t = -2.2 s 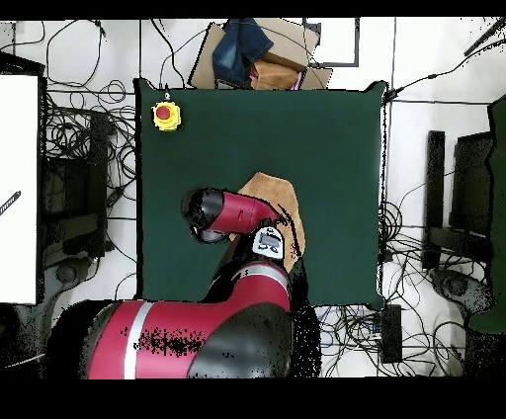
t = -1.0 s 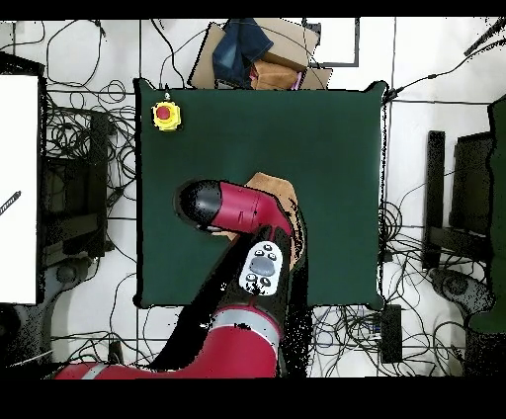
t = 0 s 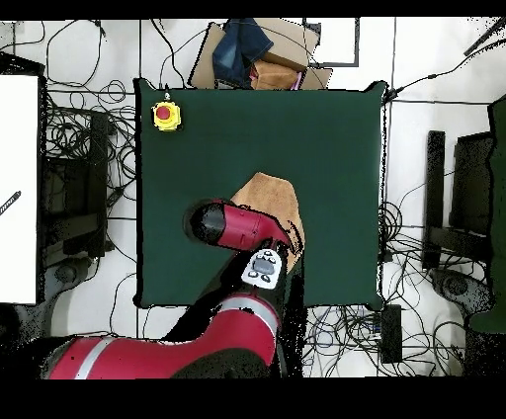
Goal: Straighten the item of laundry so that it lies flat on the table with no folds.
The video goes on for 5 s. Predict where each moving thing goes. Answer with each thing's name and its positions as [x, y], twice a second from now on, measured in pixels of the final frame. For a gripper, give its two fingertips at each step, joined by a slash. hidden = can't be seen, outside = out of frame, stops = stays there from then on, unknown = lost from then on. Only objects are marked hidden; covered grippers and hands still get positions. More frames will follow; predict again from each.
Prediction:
gripper: [231, 211]/[245, 211] [227, 223]/[241, 222] [230, 225]/[244, 225] [242, 224]/[255, 224] [229, 222]/[242, 221] [210, 209]/[223, 209] [207, 198]/[220, 198] [211, 198]/[224, 199] [213, 205]/[226, 206] [215, 205]/[228, 206] [221, 211]/[233, 212]

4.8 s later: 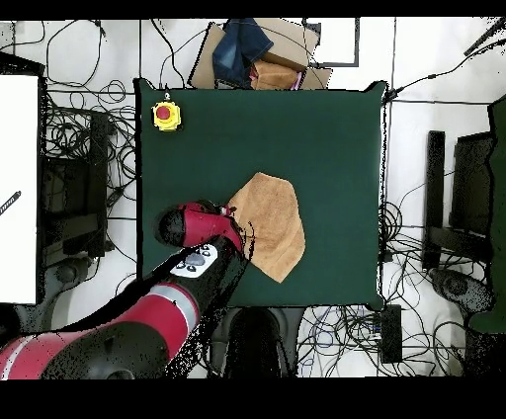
gripper: [219, 207]/[232, 208] [220, 217]/[233, 218] [220, 223]/[232, 224] [214, 229]/[226, 230] [211, 232]/[222, 233] [215, 229]/[226, 231] [218, 226]/[229, 228] [218, 225]/[229, 227] [218, 225]/[229, 227] [218, 225]/[228, 227] [223, 226]/[224, 226]

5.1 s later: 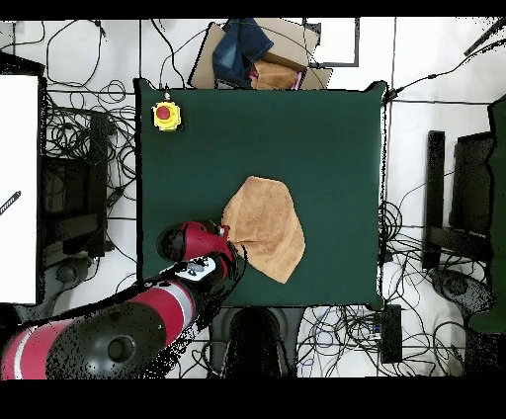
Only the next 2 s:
tan towel: [263, 228] [263, 228] [263, 228] [261, 227] [253, 224]

